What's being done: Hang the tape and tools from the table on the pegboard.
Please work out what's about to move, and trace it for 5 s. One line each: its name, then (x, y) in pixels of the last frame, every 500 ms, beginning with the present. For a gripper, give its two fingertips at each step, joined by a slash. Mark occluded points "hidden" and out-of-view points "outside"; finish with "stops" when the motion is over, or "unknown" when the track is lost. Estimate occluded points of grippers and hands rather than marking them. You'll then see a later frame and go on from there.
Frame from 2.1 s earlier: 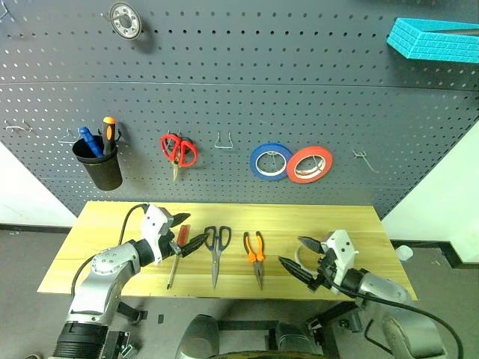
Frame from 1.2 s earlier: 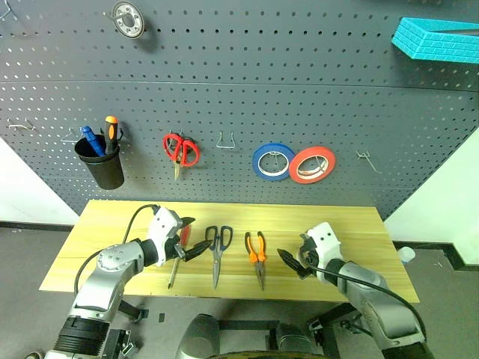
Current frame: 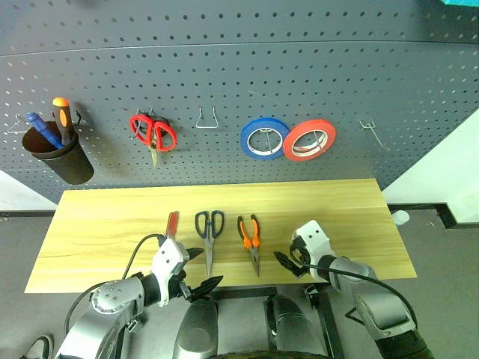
white tape roll: (308, 239) (307, 237) (307, 236) (305, 235) (302, 232) (324, 223) (363, 197) (382, 172) (382, 160) (364, 153) (364, 151)
left gripper: (204, 250)/(223, 276) (205, 250)/(224, 277) (205, 249)/(224, 277) (202, 248)/(222, 275) (203, 237)/(223, 263) (209, 225)/(227, 250) (214, 216)/(232, 241) (215, 216)/(233, 241) (214, 217)/(232, 243) (214, 214)/(233, 240) (218, 193)/(238, 220)
right gripper: (274, 252)/(298, 239) (280, 251)/(303, 238) (282, 247)/(302, 236) (284, 243)/(298, 237) (288, 239)/(294, 236) (308, 231)/(315, 228) (343, 202)/(350, 199) (358, 177)/(367, 174) (357, 166)/(367, 164) (341, 159)/(350, 157) (342, 157)/(351, 155)

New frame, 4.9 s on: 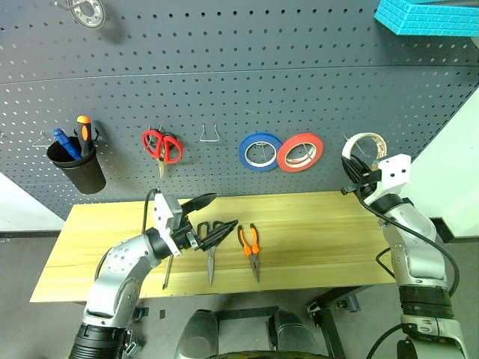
white tape roll: (364, 151) (363, 153) (358, 152) (351, 149) (349, 149) (349, 149) (347, 147) (353, 141) (360, 132) (362, 127) (360, 125)
orange-handled pliers: (251, 250) (251, 250) (251, 250) (251, 250) (251, 250) (251, 250) (249, 248) (249, 244) (248, 240) stops
dark blue scissors: (211, 248) (211, 248) (211, 248) (211, 248) (211, 248) (211, 248) (209, 247) (209, 242) (208, 237) (206, 235) (205, 235)
left gripper: (218, 194)/(238, 221) (216, 189)/(237, 216) (212, 184)/(234, 211) (208, 181)/(231, 208) (208, 181)/(232, 207) (209, 189)/(231, 217) (204, 205)/(225, 232) (199, 220)/(222, 246) (196, 232)/(219, 257) (197, 238)/(220, 264) (196, 242)/(219, 268)
right gripper: (342, 157)/(351, 155) (341, 159)/(350, 156) (338, 158)/(346, 155) (330, 154)/(340, 152) (322, 162)/(342, 154) (311, 186)/(341, 175) (283, 221)/(307, 207) (232, 229)/(258, 214) (228, 239)/(256, 227) (234, 235)/(259, 228) (235, 237)/(258, 230)

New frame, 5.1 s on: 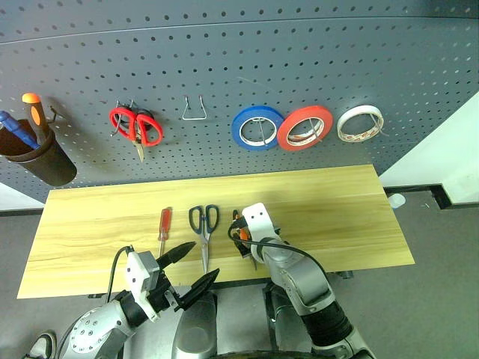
white tape roll: (360, 124) (361, 123) (362, 122) (363, 120) (362, 120) (363, 120) (362, 123) (356, 131) (351, 134) stops
orange-handled pliers: (246, 236) (246, 236) (246, 235) (244, 233) (242, 230) (247, 225) (250, 213) (231, 176) (214, 120) (189, 95) (188, 76)
left gripper: (196, 242)/(219, 269) (192, 241)/(216, 268) (187, 240)/(212, 266) (186, 239)/(211, 264) (186, 237)/(211, 263) (177, 225)/(206, 249) (163, 209)/(196, 229) (155, 195)/(188, 215) (151, 190)/(185, 210) (151, 194)/(185, 213) (151, 199)/(185, 218)
right gripper: (235, 237)/(258, 230) (235, 237)/(256, 231) (236, 236)/(255, 231) (238, 236)/(252, 232) (239, 236)/(250, 232) (243, 231)/(254, 226) (243, 219)/(257, 211) (221, 184)/(242, 173) (200, 130)/(227, 118) (177, 104)/(203, 92) (175, 84)/(201, 72)

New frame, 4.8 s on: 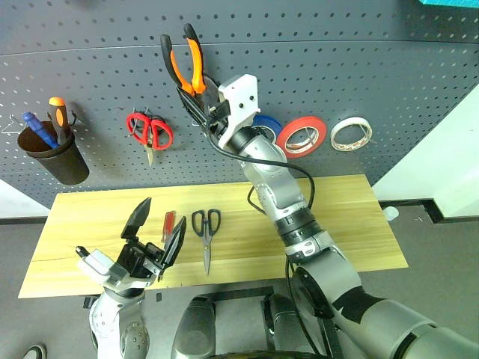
white tape roll: (351, 134) (351, 134) (352, 133) (352, 132) (353, 131) (354, 131) (355, 132) (356, 135) (354, 141) (351, 146) (353, 148)
orange-handled pliers: (191, 80) (184, 70) (187, 73) (190, 87) (192, 101) (194, 107) (195, 105) (200, 108) (203, 114) (206, 119) (209, 120)
left gripper: (151, 197)/(185, 216) (150, 201)/(185, 221) (147, 205)/(183, 224) (147, 204)/(183, 223) (147, 202)/(183, 223) (148, 202)/(183, 223) (151, 203)/(185, 224) (153, 205)/(184, 221) (166, 211)/(195, 222) (183, 223)/(210, 230) (174, 234)/(205, 241)
right gripper: (177, 88)/(204, 76) (172, 77)/(198, 65) (174, 79)/(201, 68) (172, 93)/(202, 79) (169, 108)/(203, 90) (170, 115)/(206, 95) (177, 120)/(212, 96) (239, 165)/(271, 141) (249, 211)/(272, 181) (233, 220)/(252, 186) (231, 219)/(251, 184)

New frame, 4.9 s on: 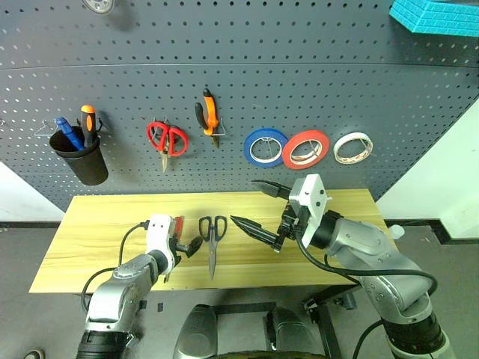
white tape roll: (352, 148) (355, 149) (355, 149) (355, 149) (353, 148) (350, 146) (350, 142) (345, 139) (343, 138) (346, 137) (348, 136)
orange-handled pliers: (209, 120) (211, 120) (211, 120) (211, 120) (209, 120) (204, 118) (202, 116) (195, 116) (191, 116) stops
dark blue scissors: (213, 243) (213, 243) (213, 243) (213, 243) (213, 243) (211, 243) (210, 242) (207, 242) (206, 238) (205, 231) (204, 223)
left gripper: (171, 231)/(201, 239) (189, 244)/(221, 249) (191, 243)/(223, 247) (194, 241)/(225, 244) (192, 241)/(221, 244) (192, 245)/(221, 248) (192, 244)/(222, 246) (191, 242)/(221, 244) (195, 240)/(216, 241) (202, 237)/(208, 239) (200, 230)/(206, 231)
right gripper: (230, 216)/(250, 181) (238, 230)/(254, 195) (248, 235)/(265, 201) (258, 239)/(275, 207) (262, 240)/(280, 209) (260, 240)/(277, 209) (258, 243)/(276, 212) (259, 243)/(277, 212) (259, 242)/(277, 212) (259, 240)/(278, 209) (260, 237)/(278, 207)

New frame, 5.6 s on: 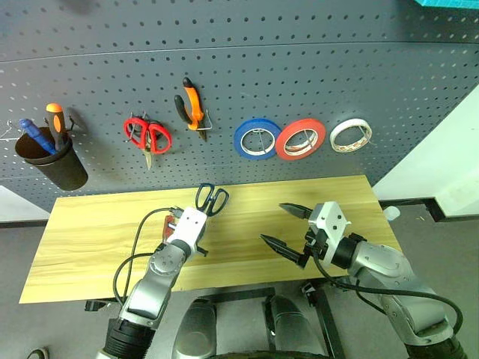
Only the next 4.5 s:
white tape roll: (350, 135) (362, 139) (368, 145) (374, 152) (372, 154) (371, 154) stops
orange-handled pliers: (192, 111) (204, 111) (213, 112) (223, 117) (223, 119) stops
dark blue scissors: (204, 214) (195, 191) (189, 174) (179, 166) (176, 159) (172, 157) (170, 157) (166, 156) (171, 154) (178, 152)
left gripper: (198, 221)/(203, 223) (189, 195)/(194, 198) (183, 177)/(189, 180) (173, 171)/(180, 174) (171, 165)/(178, 167) (166, 163)/(173, 165) (165, 163)/(172, 165) (162, 163)/(169, 165) (167, 162)/(173, 163) (162, 170)/(184, 176)
right gripper: (260, 235)/(279, 204) (261, 212)/(281, 183) (264, 203)/(284, 175) (266, 203)/(285, 175) (266, 203)/(286, 176) (267, 205)/(286, 177) (267, 206)/(286, 178) stops

